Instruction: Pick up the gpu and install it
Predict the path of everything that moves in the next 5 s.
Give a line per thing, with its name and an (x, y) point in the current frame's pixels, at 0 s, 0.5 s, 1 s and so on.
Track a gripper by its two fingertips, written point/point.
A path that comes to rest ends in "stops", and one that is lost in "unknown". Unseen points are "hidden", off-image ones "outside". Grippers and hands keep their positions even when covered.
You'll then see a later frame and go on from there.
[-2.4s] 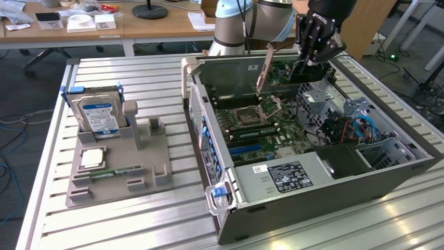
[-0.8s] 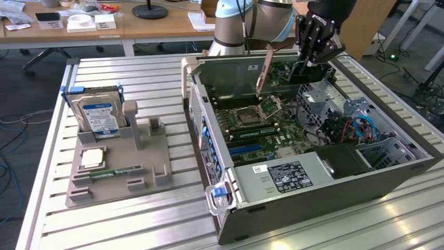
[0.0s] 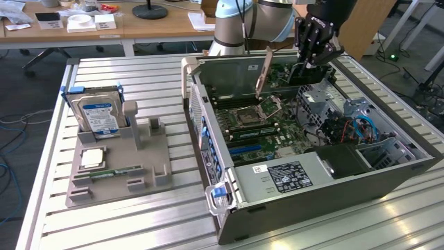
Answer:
green graphics card: (294, 74) (294, 75) (294, 75) (293, 75) (293, 76) (293, 76) (293, 77) (293, 78) (292, 80) (290, 82) (289, 85)
gripper: (299, 70)/(303, 74) (299, 70)/(303, 74) (299, 70)/(302, 75) (299, 70)/(302, 75) (298, 71)/(302, 76) (298, 71)/(302, 76) (298, 71)/(302, 76) (298, 72)/(301, 77) (296, 75)/(300, 79) (294, 77)/(297, 81) (293, 80)/(297, 85)

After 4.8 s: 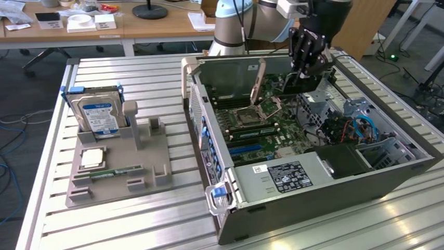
green graphics card: (289, 84) (289, 86) (290, 87) (290, 89) (289, 91) (286, 95) (282, 99) (278, 102) (276, 103) (276, 105) (275, 107)
gripper: (293, 79)/(297, 83) (293, 82)/(297, 87) (293, 82)/(297, 87) (295, 84)/(298, 89) (294, 86)/(298, 91) (291, 90)/(294, 95) (287, 93)/(291, 98) (283, 97)/(287, 102) (281, 99)/(284, 105) stops

